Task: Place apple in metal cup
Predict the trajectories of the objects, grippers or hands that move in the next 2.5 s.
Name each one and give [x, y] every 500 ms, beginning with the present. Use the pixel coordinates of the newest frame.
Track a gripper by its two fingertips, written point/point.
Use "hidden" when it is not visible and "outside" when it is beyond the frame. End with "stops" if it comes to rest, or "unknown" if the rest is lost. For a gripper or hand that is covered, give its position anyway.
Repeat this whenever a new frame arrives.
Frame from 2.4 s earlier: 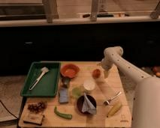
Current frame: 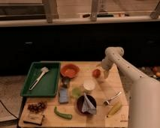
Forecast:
red apple: [96, 73] [96, 73] [96, 74] [97, 74] [97, 72] [97, 69]
robot's right gripper: [103, 77]/[95, 66] [101, 77]/[94, 67] [98, 75]/[96, 72] [97, 73]/[96, 72] [97, 70]/[96, 70] [96, 68]/[95, 67]

